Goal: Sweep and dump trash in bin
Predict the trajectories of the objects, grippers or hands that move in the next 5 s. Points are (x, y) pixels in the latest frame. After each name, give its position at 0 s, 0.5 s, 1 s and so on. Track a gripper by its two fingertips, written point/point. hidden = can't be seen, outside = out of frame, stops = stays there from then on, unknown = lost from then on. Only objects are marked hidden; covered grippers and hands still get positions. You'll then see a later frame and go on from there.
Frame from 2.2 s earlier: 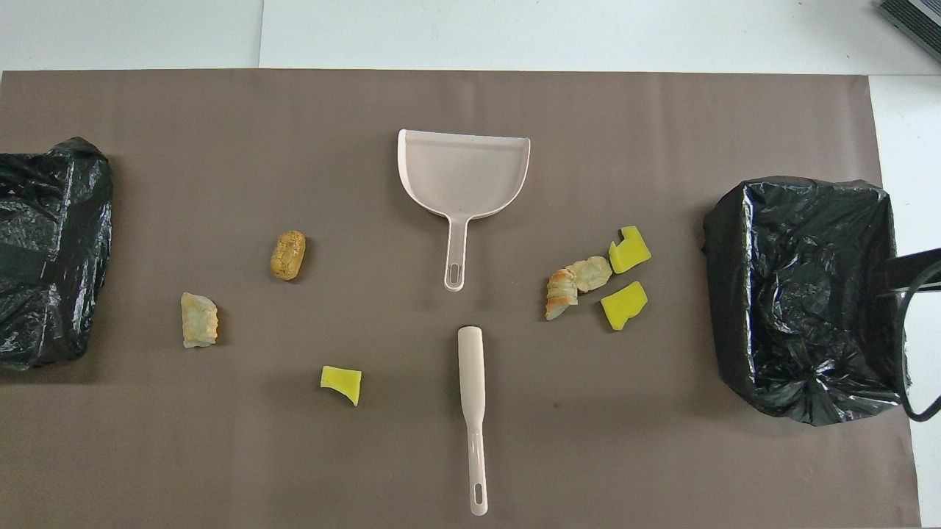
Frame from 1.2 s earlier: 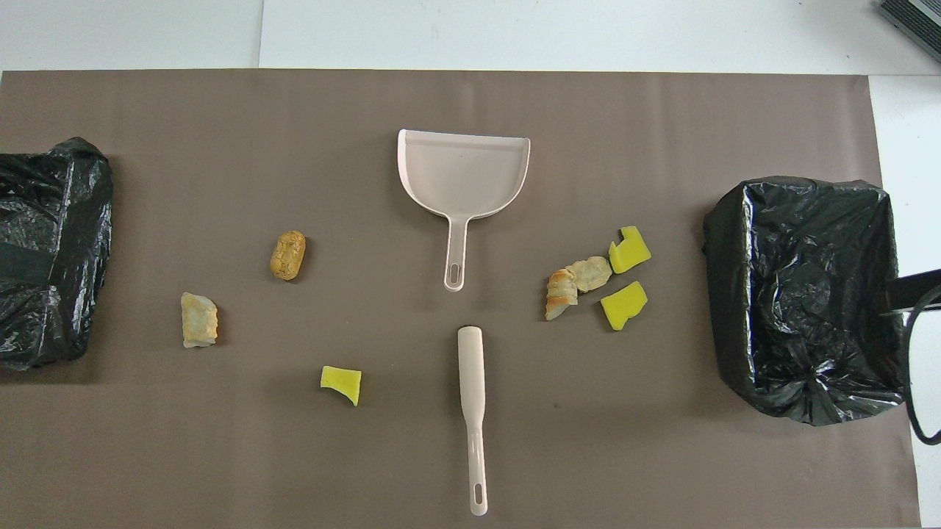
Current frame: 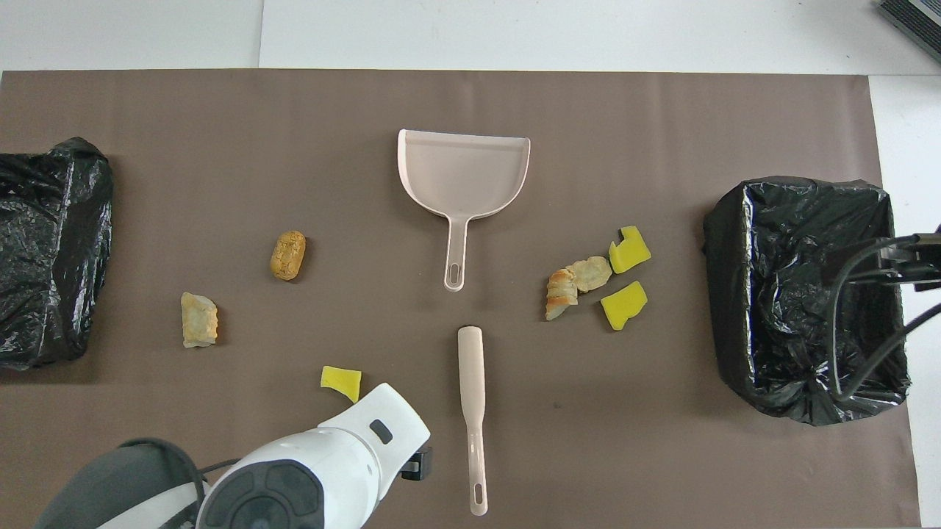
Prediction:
beige dustpan: (463, 185) (463, 185) (463, 185) (463, 185) (463, 185) (463, 185) (464, 185) (465, 177) (459, 180) (462, 260) (464, 294)
beige hand brush: (473, 417) (473, 417) (473, 417) (473, 418) (454, 426) (432, 435) (349, 416) (297, 345) (256, 330) (159, 339) (153, 342)
yellow sponge piece: (341, 384) (341, 384) (341, 384) (341, 384) (341, 384) (341, 384) (326, 372) (273, 325) hidden (263, 309) (274, 307)
robot's left gripper: (406, 451)/(335, 448) (493, 459)/(433, 456) (499, 454)/(451, 451) (483, 461)/(460, 459) (475, 464)/(459, 463) (425, 482)/(409, 480) (355, 470)/(338, 470) (294, 380)/(278, 379) (263, 377)/(245, 376) (140, 383)/(121, 389) (162, 383)/(145, 389)
robot's right gripper: (915, 280)/(828, 276) (753, 200)/(684, 193) (586, 199)/(526, 182) (501, 237)/(445, 223) (495, 245)/(440, 238) (490, 251)/(437, 245) (477, 254)/(449, 252) (476, 242)/(457, 241) (525, 253)/(507, 263) (550, 297)/(541, 315) (554, 317)/(548, 335)

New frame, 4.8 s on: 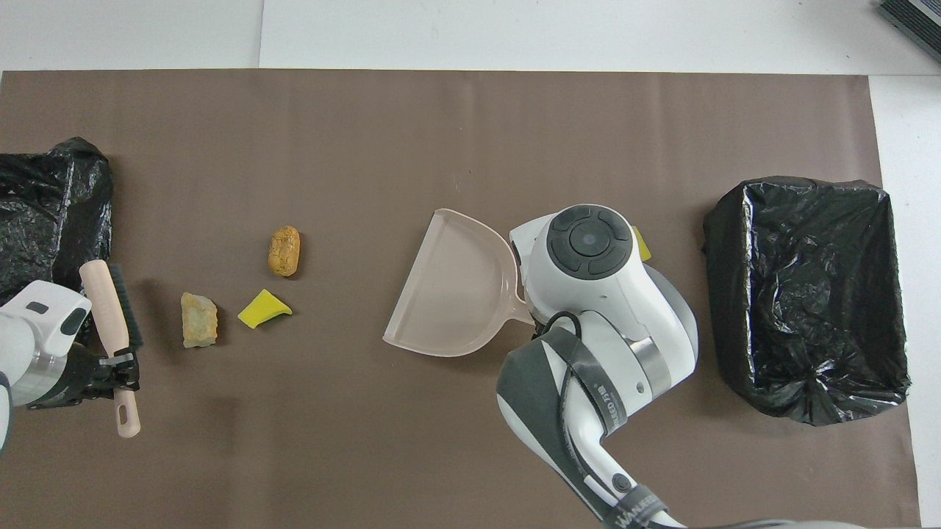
beige dustpan: (462, 288) (468, 304) (463, 309) (463, 310) (463, 310) (464, 310) (466, 309) (466, 309) (466, 309) (466, 309) (477, 283)
beige hand brush: (115, 345) (215, 336) (284, 341) (363, 351) (372, 334) (261, 261) (312, 276) (386, 324) (407, 379) (409, 396) (364, 467)
brown oval nugget: (284, 250) (284, 250) (297, 248) (321, 244) (321, 244) (328, 245) (365, 250) (422, 269) (457, 291) (459, 292) (470, 267)
striped bread chunk: (198, 319) (243, 313) (314, 316) (398, 328) (447, 338) (447, 338) (449, 337) (450, 336) (459, 341) (460, 341) (464, 318)
yellow sponge piece: (263, 309) (292, 304) (341, 298) (404, 290) (453, 288) (453, 288) (457, 286) (457, 286) (483, 297) (485, 298) (498, 276)
robot's left gripper: (133, 384)/(116, 391) (236, 375)/(219, 377) (336, 389)/(321, 388) (407, 400)/(391, 399) (344, 357)/(327, 356) (232, 299)/(216, 296) (287, 312)/(272, 308) (400, 369)/(384, 366) (399, 423)/(382, 419) (371, 468)/(353, 466) outside

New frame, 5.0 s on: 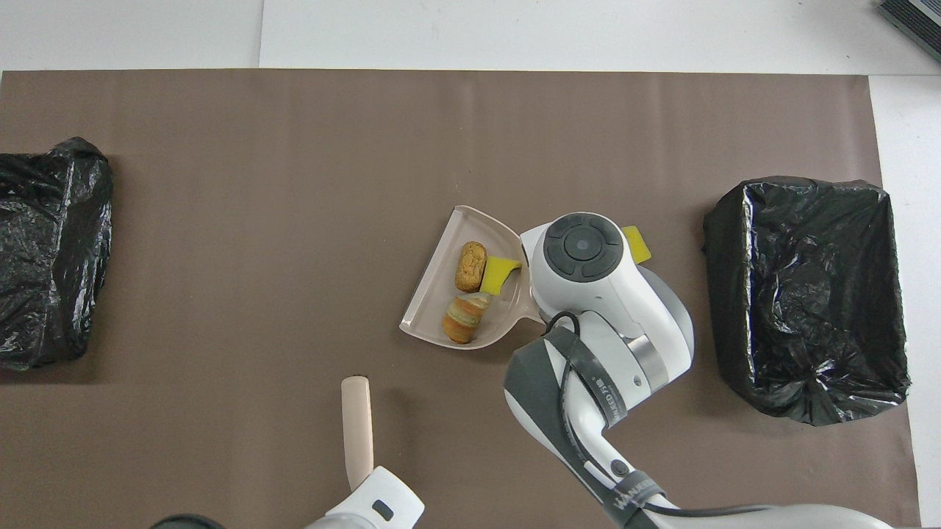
beige dustpan: (478, 282) (554, 232) (655, 226) (860, 280) (914, 299) (915, 301) (915, 304) (912, 303) (915, 295) (869, 256) (754, 232)
beige hand brush: (362, 470) (425, 504) (429, 501) stops
brown oval nugget: (470, 266) (548, 213) (644, 208) (855, 260) (902, 281) (896, 285) (840, 296) (816, 285) (816, 285) hidden hidden
striped bread chunk: (465, 317) (538, 272) (635, 267) (862, 319) (919, 335) (918, 336) (899, 343) (834, 341) (829, 341) (829, 341) hidden
yellow sponge piece: (498, 275) (577, 225) (676, 217) (885, 263) (935, 278) (931, 279) (901, 282) (852, 283) (854, 282) hidden hidden
robot's left gripper: outside outside outside (469, 490)/(410, 495) (415, 319)/(355, 326) (248, 262)/(173, 262) (119, 296)/(30, 293) (92, 262)/(0, 258) stops
robot's right gripper: (567, 309)/(558, 326) (664, 274)/(654, 292) (870, 286)/(864, 306) outside outside outside outside outside outside outside (825, 323)/(799, 329)

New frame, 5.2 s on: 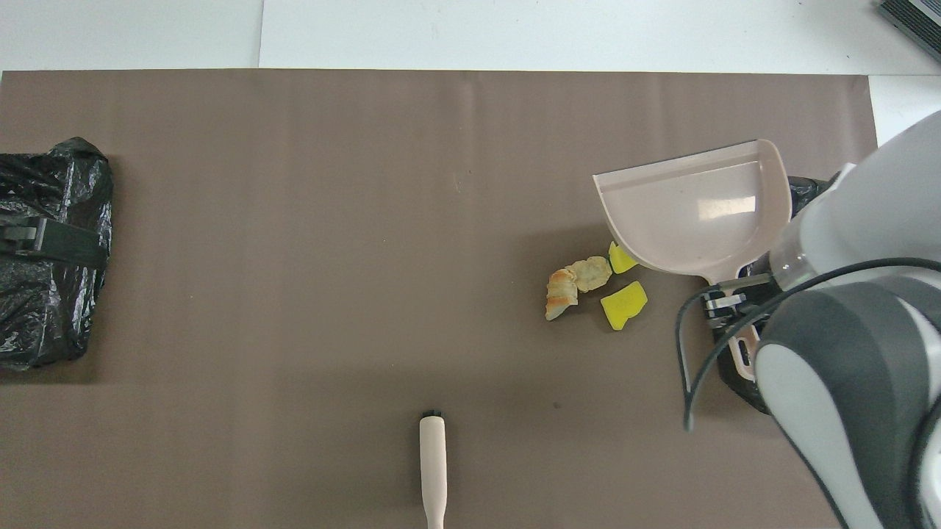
beige dustpan: (700, 220) (555, 214) (446, 225) (417, 236) (417, 239) stops
robot's left gripper: (95, 258)/(3, 253) (99, 263)/(7, 259) (99, 265)/(7, 260) (99, 265)/(7, 260) (94, 265)/(2, 261) (95, 253)/(3, 249) (216, 244)/(137, 236) (355, 261)/(289, 257) (435, 304)/(379, 299) (442, 305)/(389, 300) (436, 306)/(397, 302)
robot's right gripper: (728, 318)/(703, 321) (552, 295)/(529, 293) (432, 311)/(412, 309) (419, 312)/(400, 310) (424, 315)/(404, 314) (462, 310)/(405, 308) (496, 393)/(428, 396) (485, 518)/(419, 525) outside outside outside

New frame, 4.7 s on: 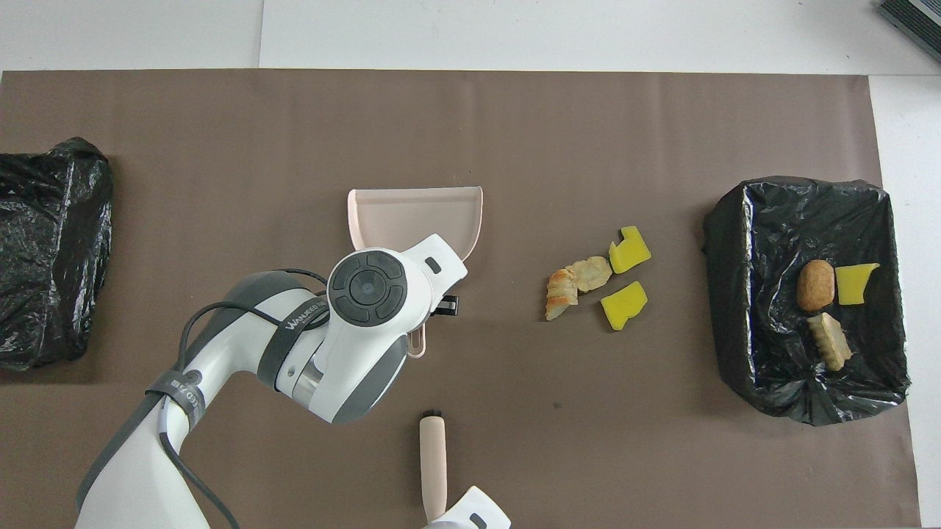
beige dustpan: (416, 244) (416, 244) (423, 239) (400, 238) (400, 248) (430, 269) (456, 286) (466, 298) stops
beige hand brush: (435, 503) (435, 503) (448, 511) (511, 483) (579, 417) (634, 328) (664, 294) (646, 312) (577, 340) (531, 351) (549, 346)
orange-crusted bread piece: (560, 292) (560, 292) (560, 292) (560, 292) (560, 292) (560, 292) (560, 292) (543, 294) (503, 303) (471, 312) (466, 306)
pale bread piece: (591, 273) (591, 273) (591, 273) (591, 273) (591, 273) (591, 273) (591, 273) (574, 275) (530, 267) (501, 254) (500, 249)
notched yellow sponge piece: (629, 250) (629, 250) (629, 250) (629, 250) (629, 250) (629, 250) (629, 250) (608, 259) (550, 279) (502, 291) (504, 286)
yellow sponge piece: (623, 304) (623, 304) (623, 304) (623, 304) (623, 304) (623, 304) (623, 304) (601, 313) (547, 331) (502, 340) (498, 329)
robot's left gripper: (439, 305)/(392, 300) (434, 306)/(399, 303) (422, 301)/(403, 299) (355, 291)/(337, 281) (338, 298)/(327, 281) (375, 309)/(368, 290) (395, 325)/(390, 306) stops
robot's right gripper: outside outside outside outside (610, 452)/(592, 455) (672, 334)/(656, 339) (695, 322)/(679, 325) (653, 349)/(638, 351) (581, 372)/(567, 372) (534, 389)/(520, 390) (558, 396)/(543, 398)

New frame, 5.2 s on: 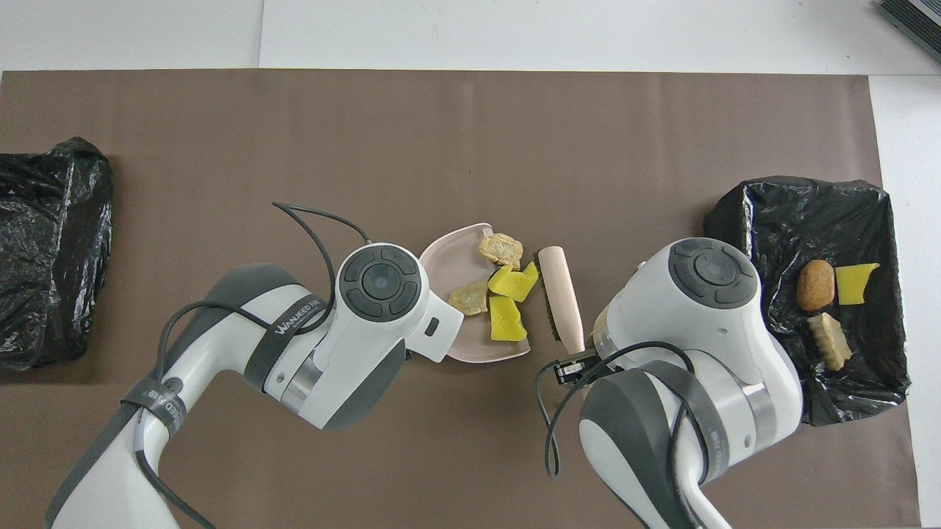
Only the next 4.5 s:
beige dustpan: (460, 297) (460, 297) (460, 297) (458, 295) (447, 287) (397, 281) (297, 275) (121, 238) (18, 222) hidden
beige hand brush: (573, 341) (578, 323) (554, 308) (522, 336) (541, 341) (559, 366) (538, 395) (482, 422) (457, 437) (461, 438)
orange-crusted bread piece: (469, 298) (470, 301) (470, 300) (445, 294) (435, 286) (379, 281) (275, 276) hidden hidden hidden
pale bread piece: (500, 248) (500, 248) (498, 249) (457, 267) (447, 260) (397, 254) (300, 246) (115, 213) hidden (6, 229)
notched yellow sponge piece: (515, 281) (518, 281) (512, 286) (475, 307) (477, 295) (426, 290) (327, 285) (140, 251) (27, 237) (20, 259)
yellow sponge piece: (506, 319) (506, 320) (504, 321) (472, 335) (460, 326) (405, 322) (305, 320) (125, 288) (16, 275) (2, 294)
robot's left gripper: (393, 327)/(387, 309) (393, 327)/(387, 308) (393, 327)/(387, 308) (391, 326)/(385, 307) (383, 318)/(378, 300) (334, 303)/(330, 283) (153, 303)/(149, 281) outside outside outside
robot's right gripper: (595, 373)/(579, 377) (589, 327)/(575, 332) (538, 359)/(525, 364) (543, 370)/(528, 375) (564, 378)/(547, 381) (585, 410)/(566, 410) (531, 447)/(513, 446) (471, 474)/(455, 474) stops

